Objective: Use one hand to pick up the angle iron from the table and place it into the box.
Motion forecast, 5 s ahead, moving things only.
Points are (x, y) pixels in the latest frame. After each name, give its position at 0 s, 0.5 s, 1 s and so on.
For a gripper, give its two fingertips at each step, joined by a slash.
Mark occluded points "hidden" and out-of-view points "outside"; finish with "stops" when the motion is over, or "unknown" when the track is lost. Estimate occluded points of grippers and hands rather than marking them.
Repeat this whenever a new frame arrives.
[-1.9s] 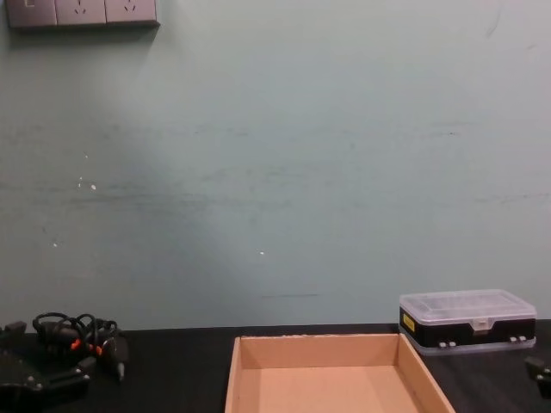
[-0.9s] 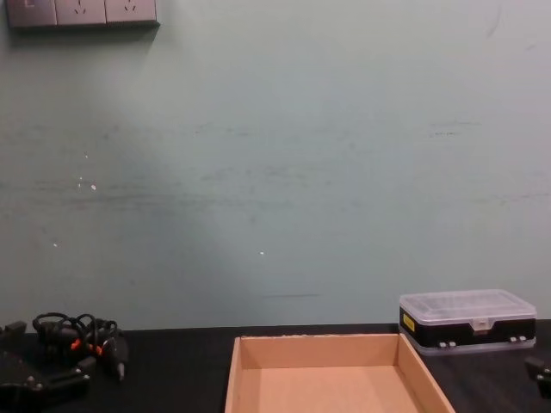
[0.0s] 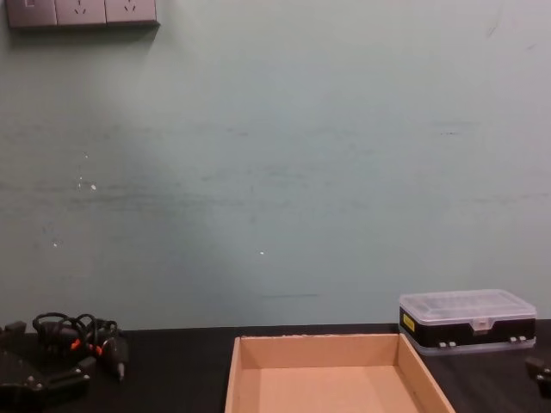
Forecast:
right gripper: (530, 365)/(549, 330) (530, 365)/(549, 330) (541, 336)/(549, 301) outside outside outside outside outside outside outside outside

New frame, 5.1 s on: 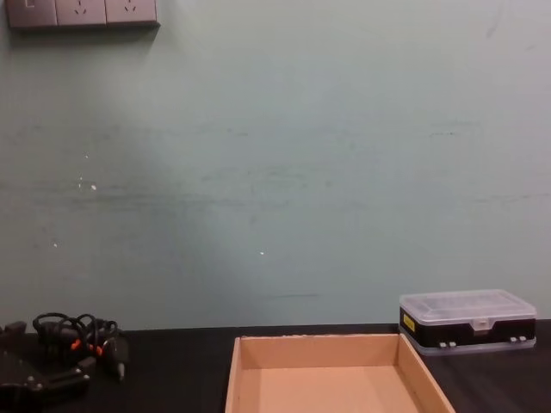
grey metal angle iron: hidden hidden (441, 344) (407, 350) (390, 370) (384, 399) (386, 403) (387, 406) stops
right gripper: outside outside (458, 346)/(465, 336) (426, 352)/(433, 343) (409, 372)/(416, 362) (401, 401)/(408, 391) (397, 393)/(419, 371) (394, 386)/(430, 351) (390, 379)/(441, 331) (435, 411)/(487, 394) outside

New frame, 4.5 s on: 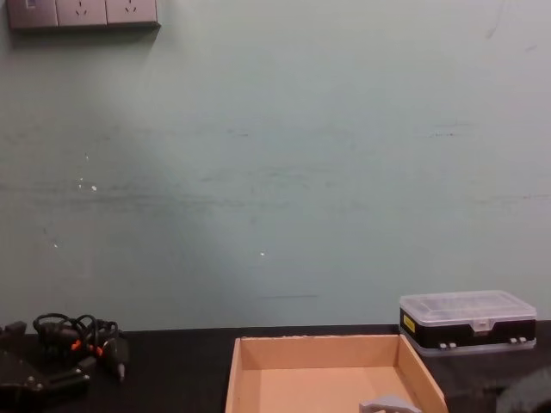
right gripper: (435, 411)/(487, 394) outside outside outside outside outside outside outside outside outside (339, 336)/(349, 323)

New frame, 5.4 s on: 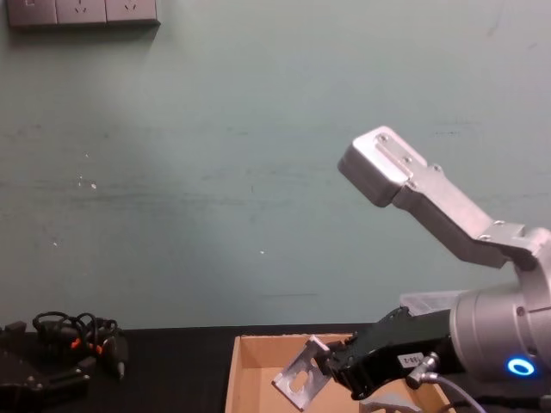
grey metal angle iron: (306, 373) (308, 383) (313, 392) (317, 401) stops
right gripper: (319, 361)/(329, 348) (320, 373)/(330, 361) (315, 376)/(337, 354) (309, 380)/(343, 348) (325, 362)/(378, 318) (370, 386)/(428, 332) (417, 409)/(479, 394) outside outside outside outside

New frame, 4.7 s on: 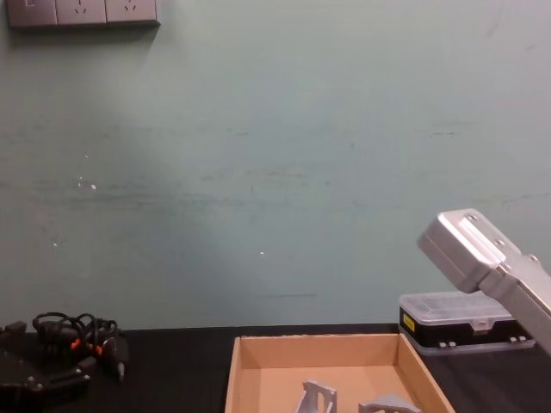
grey metal angle iron: hidden hidden hidden hidden (381, 411) (382, 367) (382, 322) (378, 320) (371, 345) (368, 364) (371, 374)
right gripper: outside outside outside outside (379, 411)/(388, 411) (374, 365)/(384, 361) (370, 316)/(380, 309) (363, 312)/(373, 303) (355, 337)/(364, 328) (349, 349)/(364, 338) (349, 341)/(377, 324)

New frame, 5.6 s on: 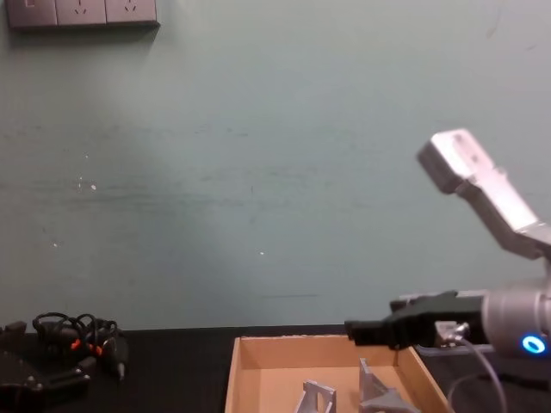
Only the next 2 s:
right gripper: (349, 331)/(393, 308) (400, 315)/(456, 284) (451, 299)/(518, 260) (462, 304)/(530, 266) (468, 308)/(536, 269)

